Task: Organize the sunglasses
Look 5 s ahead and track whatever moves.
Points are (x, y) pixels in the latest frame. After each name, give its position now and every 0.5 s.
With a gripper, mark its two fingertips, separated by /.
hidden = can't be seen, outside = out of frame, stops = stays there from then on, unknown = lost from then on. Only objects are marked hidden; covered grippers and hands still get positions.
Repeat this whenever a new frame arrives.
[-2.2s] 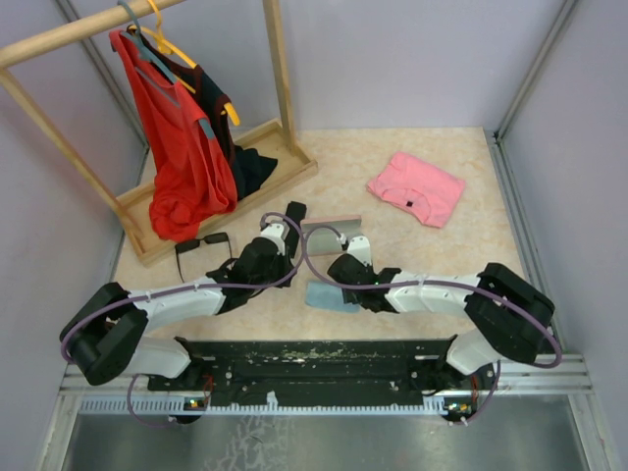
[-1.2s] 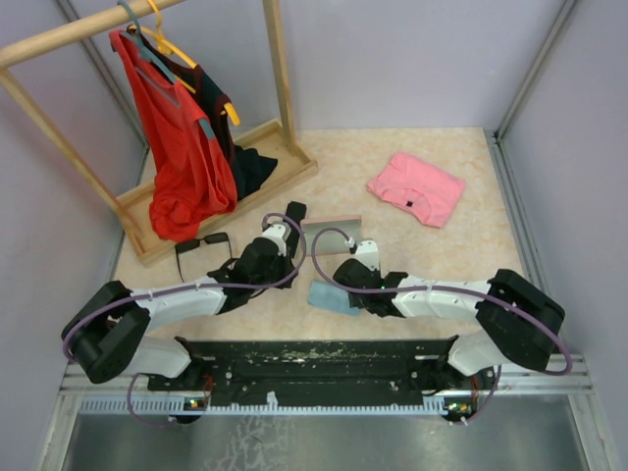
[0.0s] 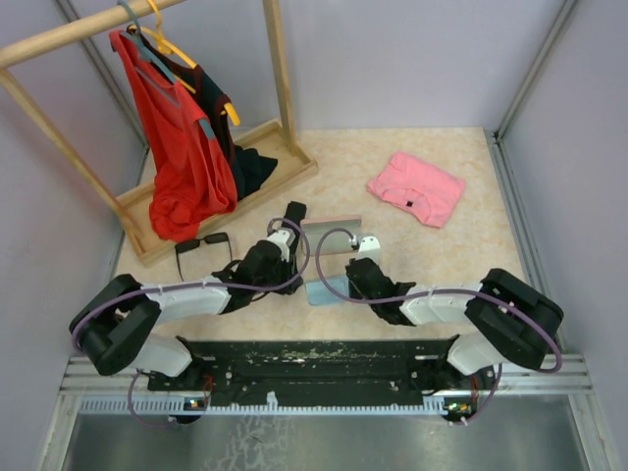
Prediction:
light blue cleaning cloth: (332, 289) (331, 289) (331, 289) (331, 290) (331, 290) (330, 291) (329, 289) (328, 276) (330, 257) (332, 248) (331, 245)
robot's left gripper: (294, 278)/(302, 280) (295, 280)/(306, 281) (300, 285)/(310, 284) (304, 282)/(312, 281) (305, 284)/(313, 283) (310, 284)/(310, 284) (306, 281)/(306, 281) (304, 267)/(304, 267) (312, 243)/(312, 243) (313, 237)/(313, 237) (311, 234)/(311, 234)
robot's right gripper: (351, 279)/(351, 279) (348, 279)/(349, 279) (349, 280)/(349, 280) (350, 281)/(350, 281) (350, 282)/(350, 282) (350, 282)/(350, 282) (350, 280)/(350, 280) (348, 263)/(348, 263) (349, 246)/(349, 246) (352, 237)/(352, 237) (352, 233)/(352, 233)

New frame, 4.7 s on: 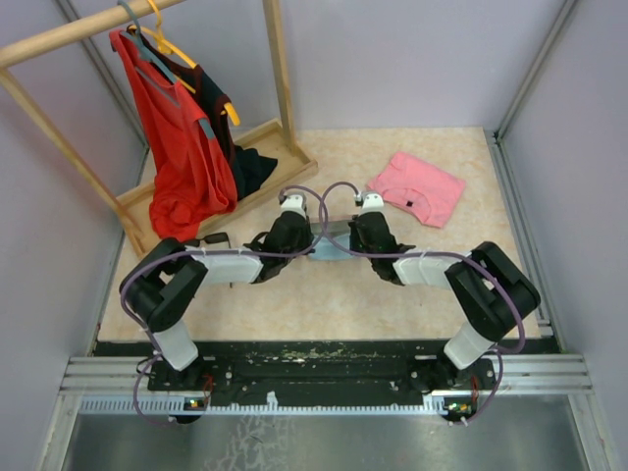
robot's left gripper: (311, 235)/(311, 235) (311, 234)/(311, 234) (310, 233)/(310, 233) (310, 234)/(310, 234) (310, 232)/(310, 232) (311, 232)/(311, 232) (307, 232)/(313, 232) (299, 225)/(310, 225) (288, 229)/(295, 229) (229, 247)/(244, 241) (220, 261)/(235, 255)
robot's right gripper: (352, 236)/(352, 236) (351, 230)/(351, 230) (352, 234)/(352, 234) (352, 233)/(352, 233) (351, 229)/(351, 229) (351, 231)/(351, 231) (351, 231)/(354, 231) (350, 221)/(362, 220) (355, 233)/(366, 231) (355, 246)/(365, 244) (356, 251)/(366, 249)

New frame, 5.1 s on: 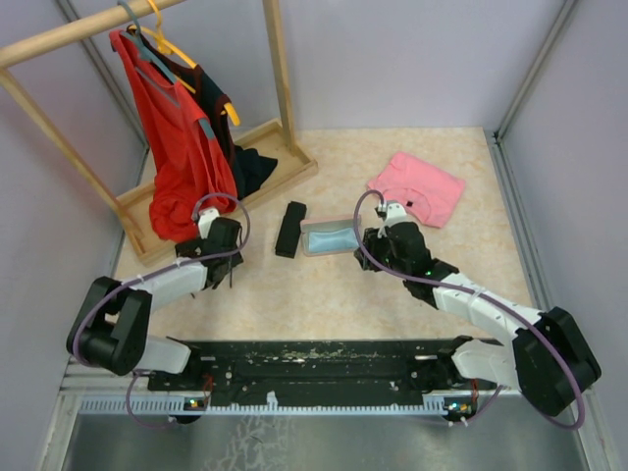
black sunglasses: (204, 254) (201, 254) (218, 252) (268, 260) (323, 280) (356, 291) (354, 284) stops
robot's left gripper: (220, 259)/(232, 254) (229, 253)/(229, 253) (228, 240)/(228, 240) (319, 260)/(319, 260) (351, 313)/(351, 313) (353, 325)/(353, 325) (354, 308)/(355, 317) (349, 289)/(353, 303) (282, 256)/(299, 263) (256, 259)/(276, 264) (256, 259)/(276, 263)
robot's right gripper: (356, 252)/(366, 250) (357, 253)/(367, 251) (364, 247)/(374, 245) (395, 231)/(407, 230) (407, 234)/(419, 234) (406, 235)/(418, 234) (397, 242)/(410, 242) (391, 253)/(403, 253) (377, 268)/(387, 267) (368, 276)/(376, 274) (371, 277)/(377, 276)

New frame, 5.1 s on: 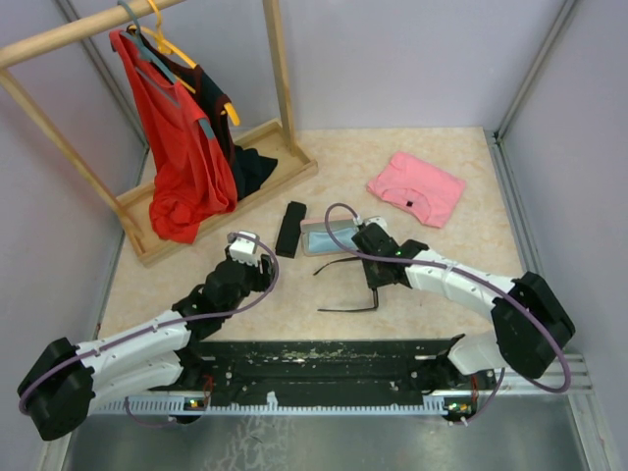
black sunglasses: (355, 284) (355, 284) (355, 285) (354, 281) (351, 262) (348, 264) (345, 264) (345, 255) (343, 248) (340, 242) (336, 240)
robot's left gripper: (257, 259)/(277, 264) (258, 258)/(278, 263) (259, 259)/(279, 264) (259, 259)/(279, 264) (275, 238)/(297, 240) (287, 236)/(307, 240) (311, 236)/(330, 243) (311, 238)/(332, 245) (288, 214)/(307, 217) (304, 219)/(315, 221) (311, 225)/(322, 228)
robot's right gripper: (372, 280)/(377, 278) (371, 280)/(375, 279) (372, 280)/(374, 279) (374, 275)/(374, 275) (369, 250)/(370, 250) (361, 245)/(361, 245) (359, 250)/(359, 249) (361, 246)/(361, 245) (371, 237)/(371, 237) (362, 226)/(363, 226) (354, 224)/(355, 224)

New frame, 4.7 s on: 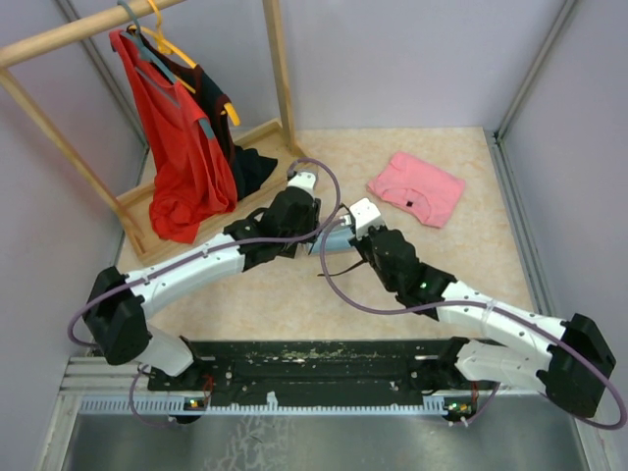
black sunglasses: (341, 240) (331, 240) (325, 238) (343, 227) (367, 207) (364, 206) (361, 215) (361, 220) (385, 237) (387, 243) (388, 249)
robot's left gripper: (307, 223)/(319, 225) (314, 224)/(325, 226) (319, 226)/(330, 227) (311, 218)/(326, 220) (308, 231)/(308, 231) (323, 226)/(323, 226) (343, 209)/(343, 209) (349, 212)/(351, 212) (319, 182)/(337, 202) (328, 200)/(340, 224) (326, 214)/(333, 228)
robot's right gripper: (361, 225)/(361, 225) (350, 227)/(350, 227) (340, 229)/(340, 228) (347, 226)/(348, 226) (384, 191)/(384, 191) (379, 199)/(379, 199) (368, 212)/(368, 212) (365, 217)/(365, 217) (391, 234)/(392, 234) (393, 246)/(393, 246) (392, 248)/(392, 248)

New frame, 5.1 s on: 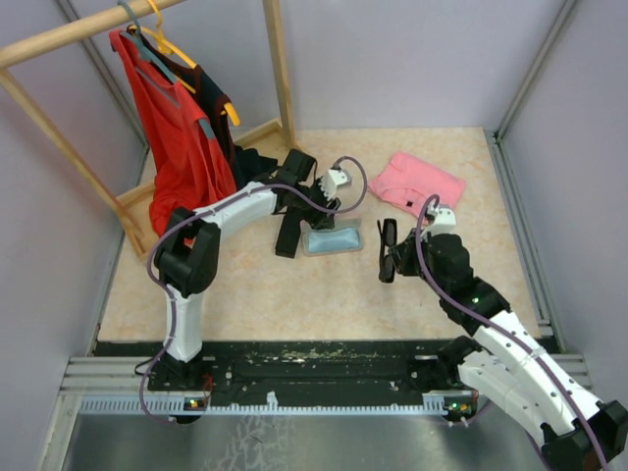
black sunglasses: (388, 250) (388, 253) (390, 254) (390, 255) (390, 256) (390, 257) (391, 257) (389, 257) (385, 258) (375, 258) (356, 251)
open pink glasses case: (332, 235) (333, 235) (334, 235) (334, 235) (335, 235) (335, 235) (336, 238) (335, 241) (331, 247) stops
robot's left gripper: (326, 214)/(333, 226) (330, 216)/(333, 222) (326, 216)/(330, 220) (316, 214)/(326, 219) (322, 209)/(338, 223) (326, 216)/(335, 225) (329, 221)/(333, 224) (328, 224)/(331, 226) (314, 237)/(318, 237) (310, 238)/(322, 238) (310, 239)/(325, 239)
robot's right gripper: (392, 248)/(392, 248) (393, 250)/(393, 250) (393, 252)/(394, 252) (394, 252)/(395, 252) (393, 254)/(394, 254) (394, 255)/(395, 255) (394, 255)/(395, 255) (394, 255)/(394, 255) (391, 257)/(391, 257) (378, 255)/(379, 255) (360, 252)/(361, 252)

